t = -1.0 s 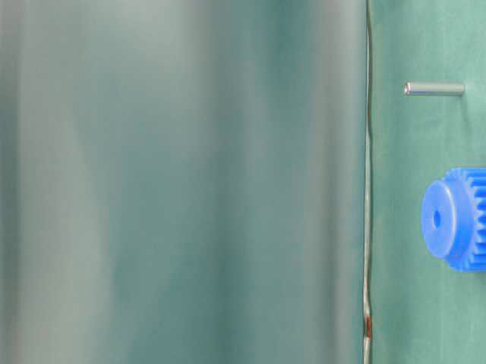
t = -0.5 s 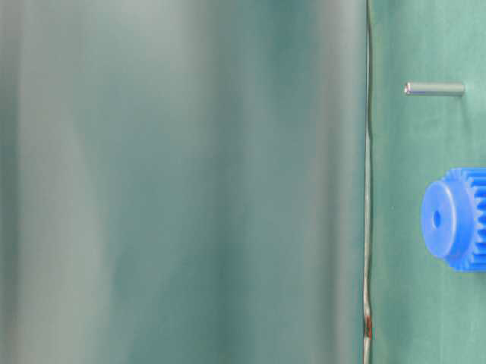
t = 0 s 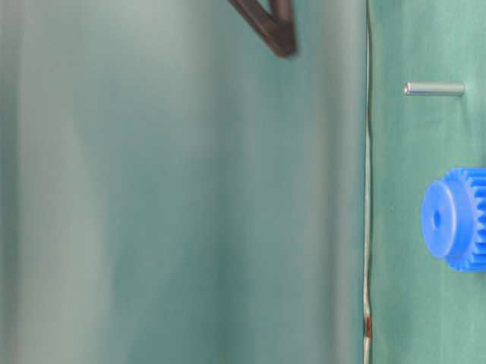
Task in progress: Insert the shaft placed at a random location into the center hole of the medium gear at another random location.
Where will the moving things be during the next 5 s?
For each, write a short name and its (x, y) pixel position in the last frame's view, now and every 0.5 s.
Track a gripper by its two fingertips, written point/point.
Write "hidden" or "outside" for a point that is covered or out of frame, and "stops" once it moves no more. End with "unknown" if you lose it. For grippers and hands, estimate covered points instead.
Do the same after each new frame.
metal shaft: (434, 89) (434, 89) (434, 89) (419, 90) (394, 93) (378, 96) (375, 127) (375, 196) (380, 224) (409, 221) (430, 220)
black robot gripper: (289, 55)/(283, 50) (393, 97)/(376, 88) (406, 97)/(398, 92) (395, 99)/(391, 95) (369, 102)/(366, 98) (353, 105)/(350, 101) (350, 136)/(347, 132) (345, 205)/(343, 200) (351, 235)/(348, 230) (378, 234)/(375, 228) (400, 233)/(396, 228)

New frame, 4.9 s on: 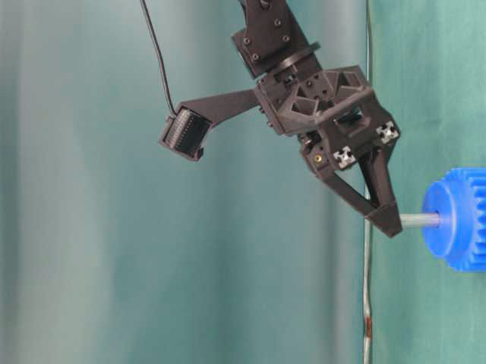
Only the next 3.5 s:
metal shaft: (426, 220) (443, 219) (458, 219) stops
black robot gripper: (396, 234)/(392, 228) (414, 232)/(409, 227) (434, 231)/(429, 226) (434, 231)/(429, 226) (441, 236)/(420, 221) (391, 239)/(371, 222) (346, 227)/(328, 211) (319, 158)/(306, 151)

